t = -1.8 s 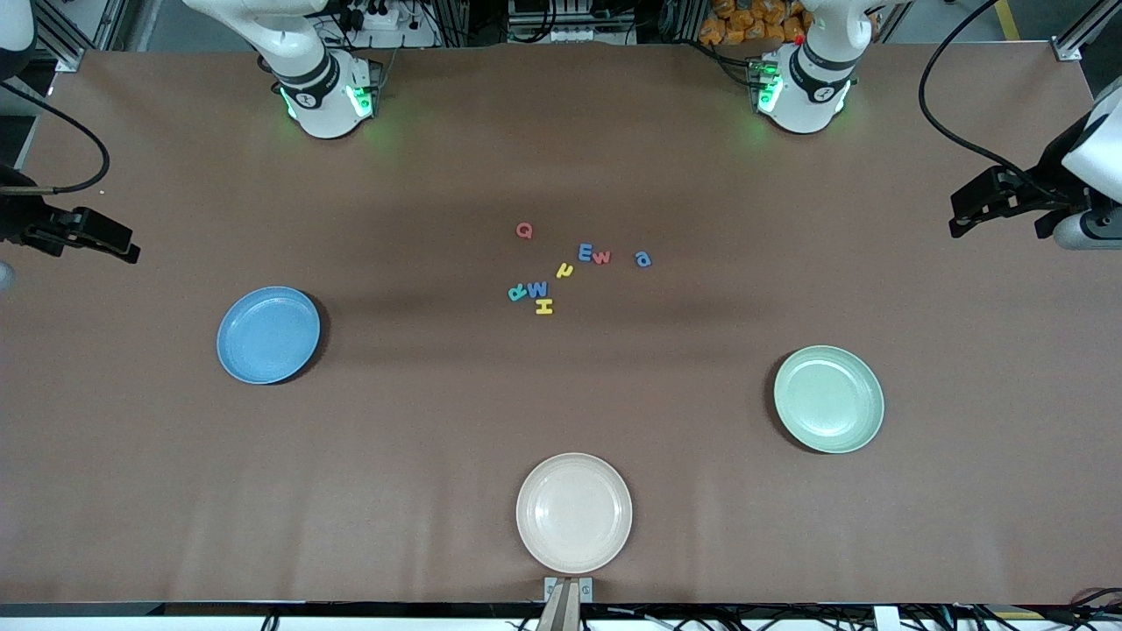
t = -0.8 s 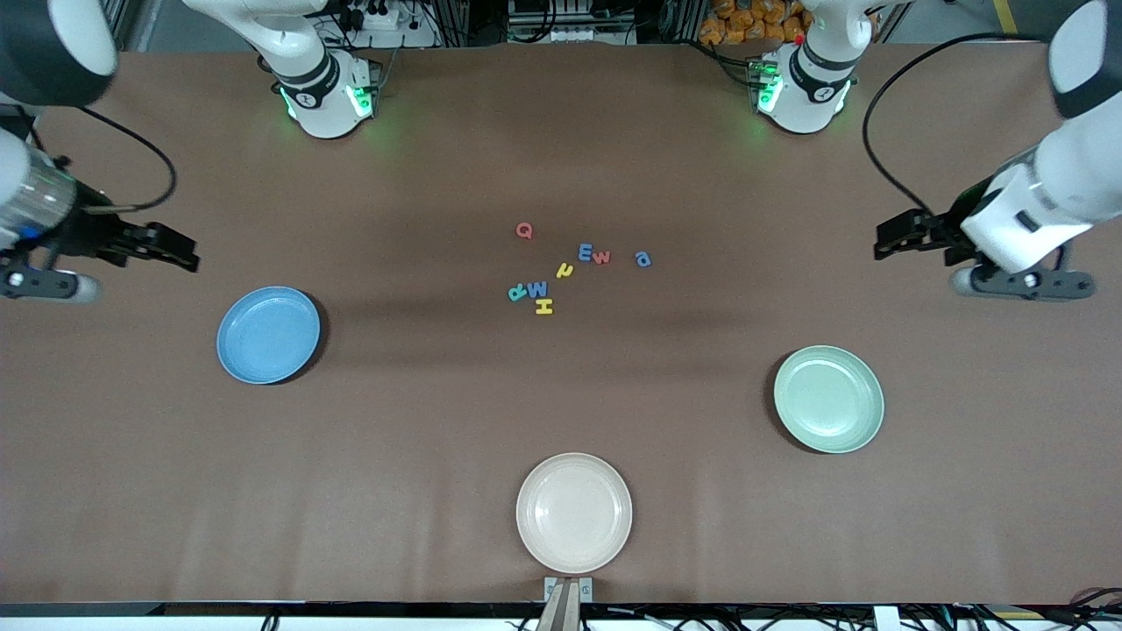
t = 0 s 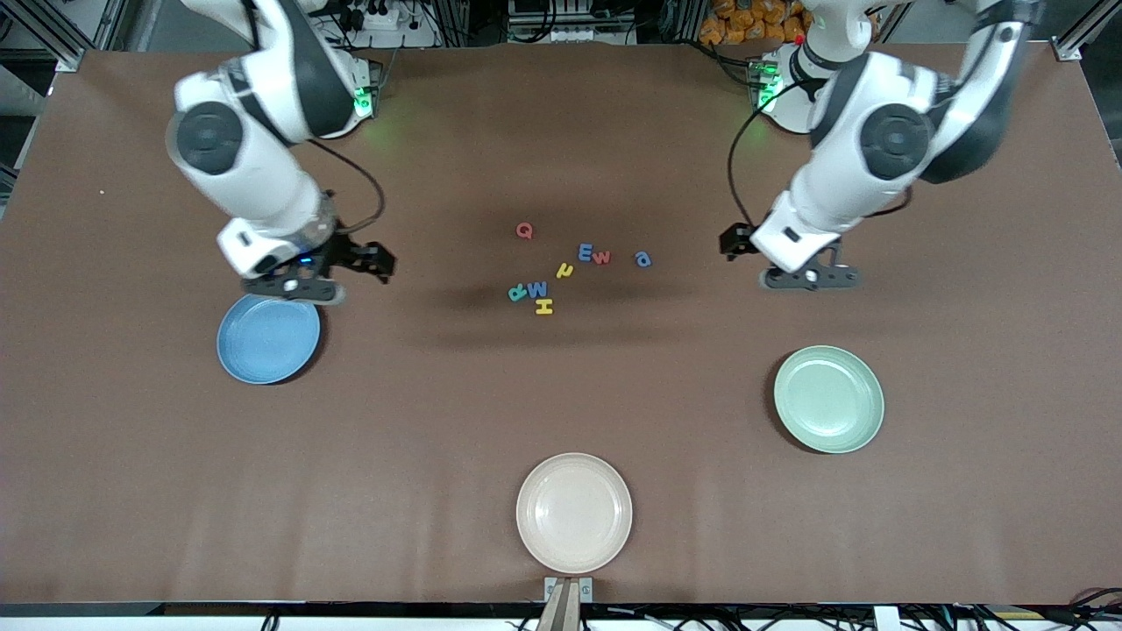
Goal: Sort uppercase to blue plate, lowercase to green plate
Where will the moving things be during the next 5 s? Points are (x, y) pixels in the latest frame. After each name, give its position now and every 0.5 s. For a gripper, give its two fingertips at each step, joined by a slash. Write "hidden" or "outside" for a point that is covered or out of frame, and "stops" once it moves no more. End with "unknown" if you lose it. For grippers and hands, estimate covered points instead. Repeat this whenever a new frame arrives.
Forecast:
robot's left gripper: (732, 258)/(787, 256) (678, 257)/(725, 249) (648, 256)/(689, 248) (630, 266)/(666, 257) (625, 265)/(655, 255) (628, 266)/(656, 256) (629, 267)/(654, 258) (633, 270)/(644, 266) (686, 312)/(698, 307) (803, 367)/(816, 363) (849, 394)/(862, 392)
robot's right gripper: (325, 274)/(379, 279) (416, 257)/(463, 261) (464, 253)/(506, 258) (486, 243)/(528, 245) (500, 237)/(541, 239) (511, 231)/(545, 232) (516, 232)/(542, 232) (519, 232)/(542, 232) (524, 232)/(540, 232) (523, 233)/(540, 233) (498, 251)/(515, 251)

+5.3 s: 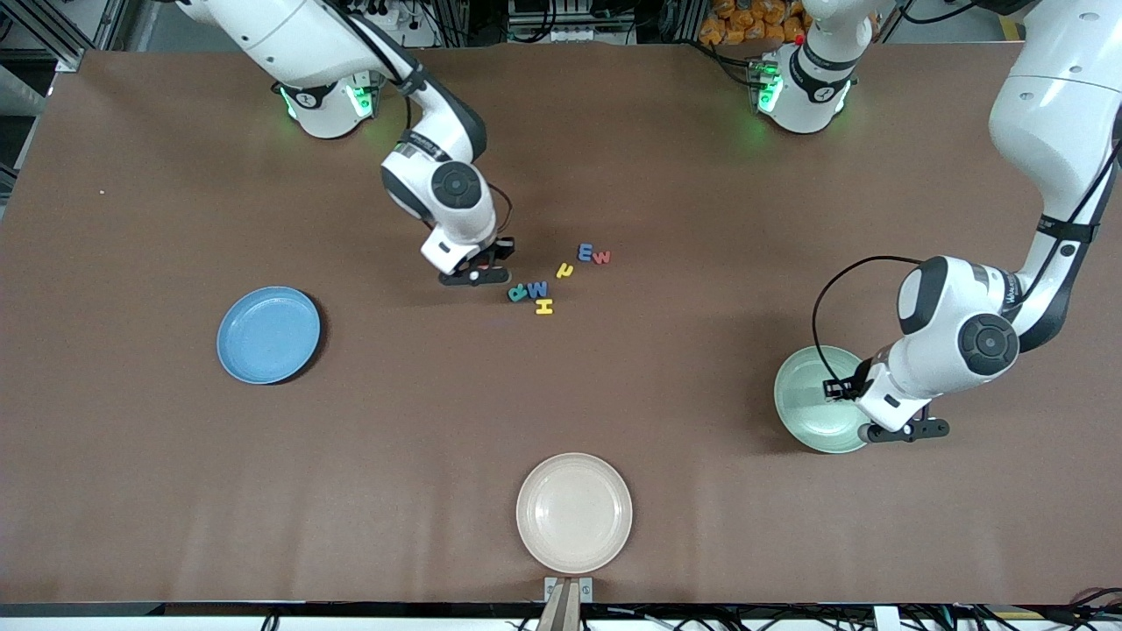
robot's left gripper: (830, 398)/(848, 396) (804, 400)/(852, 395) (730, 370)/(778, 357) (669, 330)/(712, 307) (621, 299)/(652, 263) (582, 284)/(599, 244) (594, 287)/(602, 247) (599, 289)/(600, 248) (596, 289)/(595, 248) stops
robot's right gripper: (475, 262)/(491, 261) (381, 289)/(398, 284) (291, 315)/(307, 308) (278, 323)/(293, 315) (279, 320)/(307, 306) (269, 324)/(301, 310) (326, 317)/(361, 311) (381, 307)/(414, 309) (445, 291)/(474, 301) (474, 276)/(501, 290) (488, 276)/(514, 290)

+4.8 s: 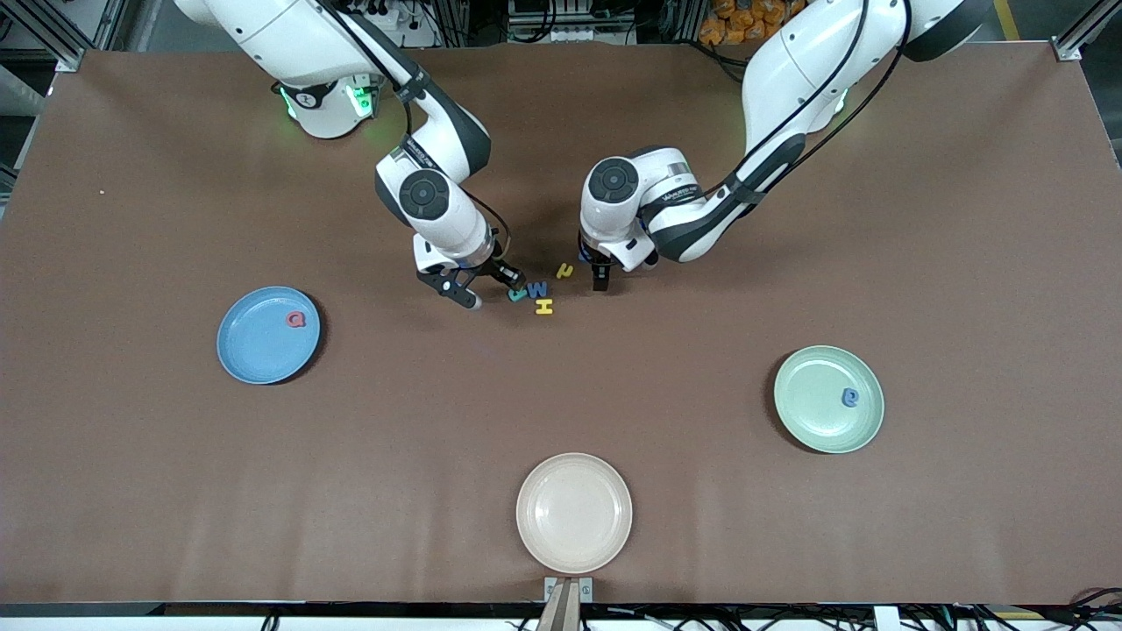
robot's left gripper: (598, 282)/(598, 242) (592, 275)/(592, 236) (595, 277)/(596, 238) (596, 274)/(596, 251) (596, 269)/(596, 257) (603, 281)/(604, 269) (627, 306)/(630, 293) (680, 350)/(685, 336) (766, 378)/(776, 367) (833, 388)/(844, 379) (835, 397)/(863, 382)
robot's right gripper: (489, 272)/(514, 286) (489, 287)/(513, 303) (500, 295)/(523, 313) (494, 298)/(517, 315) (495, 292)/(516, 309) (504, 281)/(524, 298) (507, 284)/(522, 296) (509, 286)/(519, 294) (508, 288)/(518, 295) (487, 292)/(499, 298) (426, 310)/(440, 312)

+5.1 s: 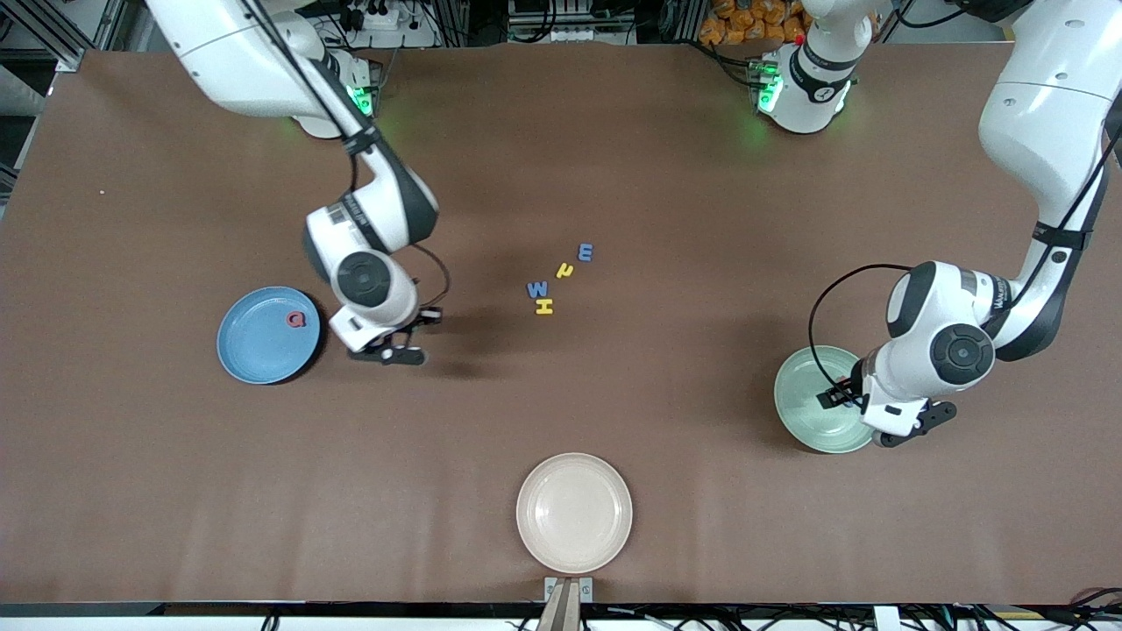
robot's left gripper: (829, 398)/(863, 381) (772, 386)/(820, 371) (648, 314)/(698, 316) (591, 265)/(635, 283) (581, 255)/(621, 275) (575, 248)/(614, 268) (564, 240)/(605, 251) (569, 246)/(604, 254) (574, 253)/(604, 259) (575, 254)/(602, 258) (582, 258)/(594, 260)
robot's right gripper: (406, 318)/(420, 320) (311, 345)/(325, 342) (250, 340)/(264, 335) (238, 341)/(270, 328) (268, 339)/(305, 327) (318, 334)/(357, 332) (368, 330)/(407, 335) (424, 312)/(463, 322) (432, 312)/(472, 321) (450, 305)/(490, 314) (483, 302)/(522, 309)

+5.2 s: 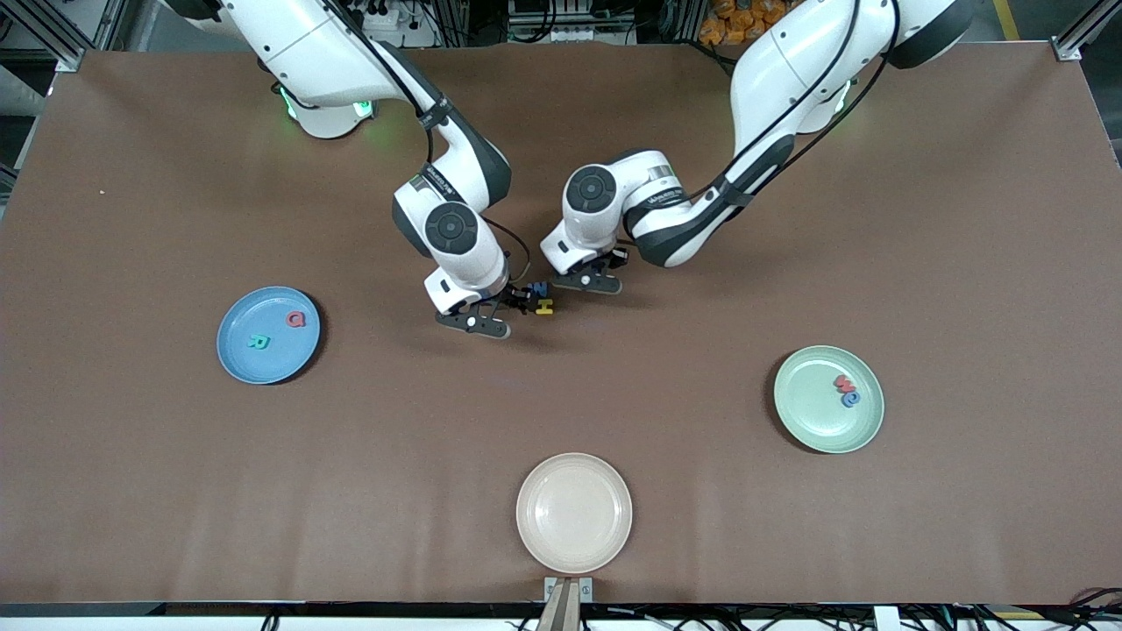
robot's left gripper: (587, 266)/(599, 268) (666, 331)/(680, 331) (762, 376)/(776, 377) (820, 401)/(835, 402) (826, 407)/(841, 409) (821, 406)/(844, 408) (806, 402)/(857, 409) (764, 379)/(815, 388) (767, 371)/(818, 379) stops
robot's right gripper: (484, 301)/(523, 309) (504, 297)/(542, 307) (523, 292)/(558, 302) (525, 292)/(559, 301) (525, 292)/(559, 301) (525, 292)/(560, 301) (510, 306)/(546, 314) (511, 307)/(547, 315) (523, 309)/(558, 314) (530, 304)/(566, 308) (531, 304)/(563, 306)

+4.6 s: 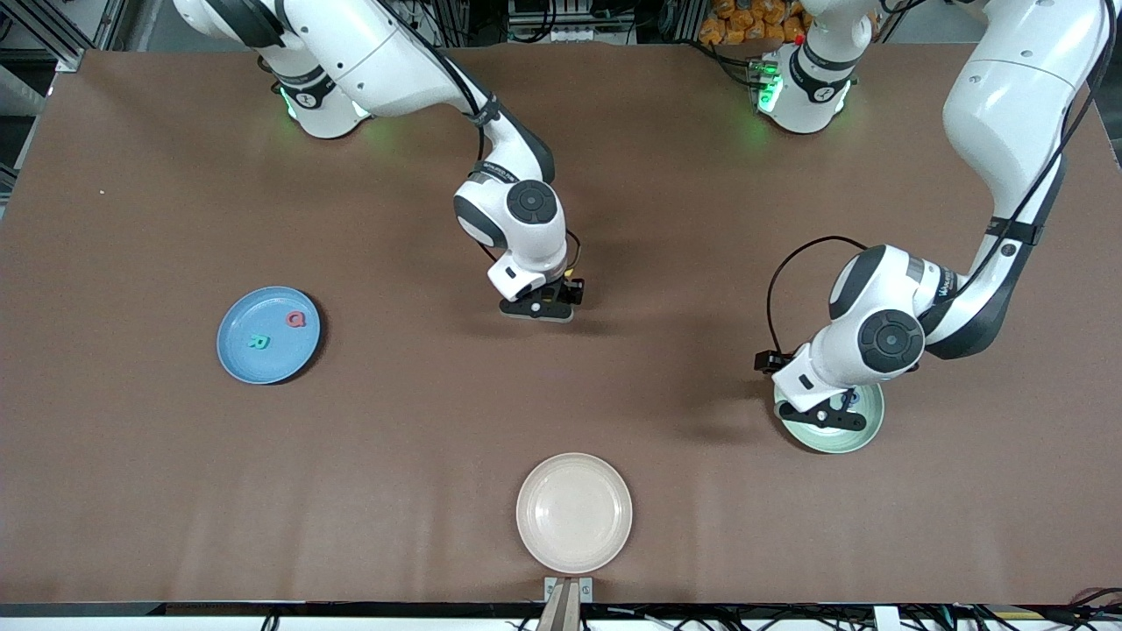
robot's left gripper: (768, 370)/(818, 377) (765, 369)/(815, 376) (763, 369)/(813, 375) (751, 368)/(801, 372) (726, 357)/(776, 357) (679, 322)/(728, 322) (648, 298)/(694, 298) (582, 256)/(627, 260) (543, 243)/(585, 256) (531, 245)/(569, 265) (550, 263)/(585, 286)
robot's right gripper: (531, 304)/(565, 307) (531, 304)/(563, 306) (535, 306)/(559, 307) (538, 307)/(556, 307) (539, 307)/(555, 307) (536, 310)/(552, 310) (517, 325)/(534, 324) (464, 341)/(481, 337) (363, 351)/(380, 345) (295, 331)/(311, 323) (249, 313)/(263, 304)

